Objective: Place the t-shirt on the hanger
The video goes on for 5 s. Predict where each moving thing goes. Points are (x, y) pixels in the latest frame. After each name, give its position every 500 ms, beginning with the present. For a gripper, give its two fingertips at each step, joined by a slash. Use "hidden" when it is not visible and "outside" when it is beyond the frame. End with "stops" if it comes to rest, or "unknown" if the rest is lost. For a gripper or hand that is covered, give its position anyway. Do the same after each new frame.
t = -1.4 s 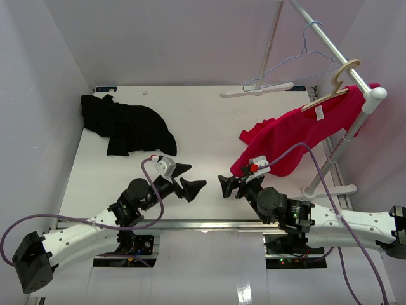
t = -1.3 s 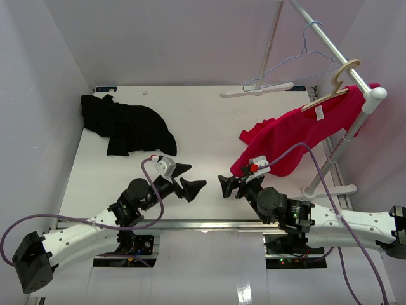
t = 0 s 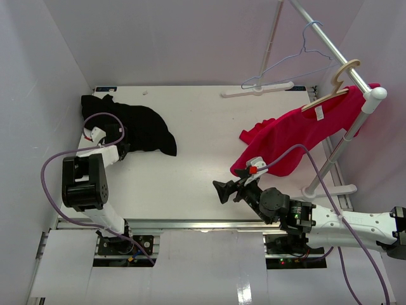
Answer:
black t-shirt: (128, 125) (130, 126) (131, 127) (133, 128) (134, 129) (136, 130) (138, 131) (139, 132) (141, 133) (142, 135) (144, 136)
robot's left gripper: (121, 153)/(123, 151) (187, 146)/(187, 146) (180, 160)/(195, 157) (178, 171)/(191, 170) (209, 177)/(222, 183) (189, 155)/(189, 155) (171, 147)/(171, 147) (169, 149)/(169, 149) (170, 151)/(170, 151) (167, 148)/(167, 148) (155, 130)/(155, 130)
robot's right gripper: (214, 181)/(233, 170) (216, 180)/(236, 169) (217, 179)/(238, 169) (218, 179)/(238, 169) (218, 179)/(238, 169) (220, 177)/(241, 167) (206, 188)/(221, 174) (201, 172)/(214, 164) (192, 172)/(204, 164) (203, 161)/(203, 161) (218, 132)/(218, 132)

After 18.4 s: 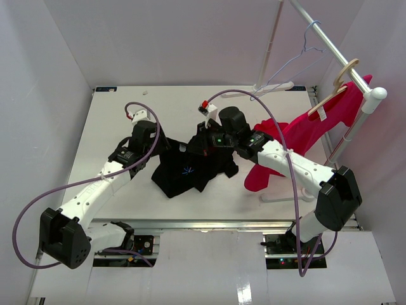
black t-shirt: (186, 163) (187, 164) (187, 164) (188, 164) (189, 164) (190, 164) (191, 165) (192, 165) stops
robot's left gripper: (156, 145)/(168, 141) (160, 141)/(160, 141) (156, 129)/(156, 129) (162, 153)/(168, 152) (155, 137)/(167, 135) (162, 149)/(171, 147) (161, 156)/(170, 153) (164, 155)/(169, 153) (161, 154)/(169, 151) (168, 154)/(168, 154) (167, 154)/(167, 154)
robot's right gripper: (188, 149)/(188, 149) (191, 149)/(191, 149) (209, 135)/(209, 135) (203, 153)/(203, 153) (198, 151)/(198, 151) (194, 146)/(194, 146) (191, 144)/(191, 144) (191, 145)/(191, 145) (193, 146)/(193, 146) (193, 148)/(193, 148) (205, 144)/(205, 144)

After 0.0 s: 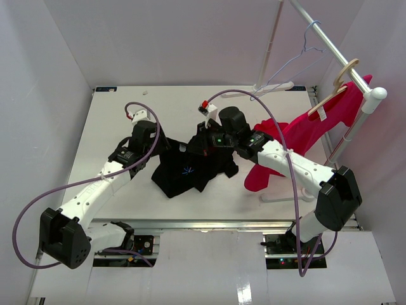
black t-shirt: (186, 163) (187, 164) (188, 164) (188, 164) (189, 164) (190, 164) (191, 165) (192, 165) stops
robot's left gripper: (156, 145)/(168, 141) (160, 141)/(160, 141) (156, 129)/(156, 129) (162, 153)/(168, 152) (155, 137)/(167, 135) (162, 149)/(171, 147) (161, 156)/(170, 153) (164, 155)/(169, 153) (161, 154)/(169, 151) (168, 154)/(168, 154) (167, 154)/(167, 154)
robot's right gripper: (188, 149)/(188, 149) (191, 149)/(191, 149) (209, 135)/(209, 135) (203, 153)/(203, 153) (198, 151)/(198, 151) (194, 146)/(194, 146) (191, 144)/(191, 144) (191, 145)/(191, 145) (193, 146)/(193, 146) (193, 148)/(193, 148) (205, 144)/(205, 144)

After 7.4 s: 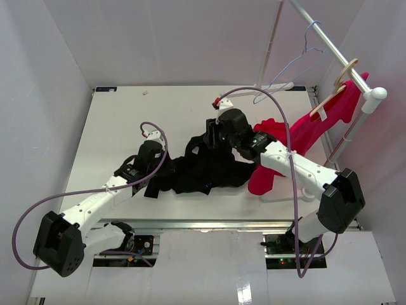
blue wire hanger: (296, 66) (296, 65) (296, 65) (296, 65) (298, 66) (296, 65) (295, 58) (268, 64) (244, 95) (230, 129) (224, 146)
robot's left gripper: (174, 164)/(174, 164) (179, 170)/(179, 170) (179, 173)/(179, 173) (179, 174)/(179, 174) (179, 174)/(179, 174) (179, 176)/(179, 176) (179, 176)/(179, 176) (180, 176)/(180, 176) (193, 156)/(193, 156) (183, 141)/(183, 141) (177, 143)/(177, 143)
robot's right gripper: (205, 139)/(214, 136) (216, 98)/(234, 93) (248, 81)/(269, 83) (265, 90)/(283, 96) (271, 89)/(283, 94) (276, 87)/(279, 88) (280, 81)/(281, 81) (270, 84)/(270, 84) (247, 135)/(247, 135) (253, 162)/(253, 162) (250, 177)/(250, 177)

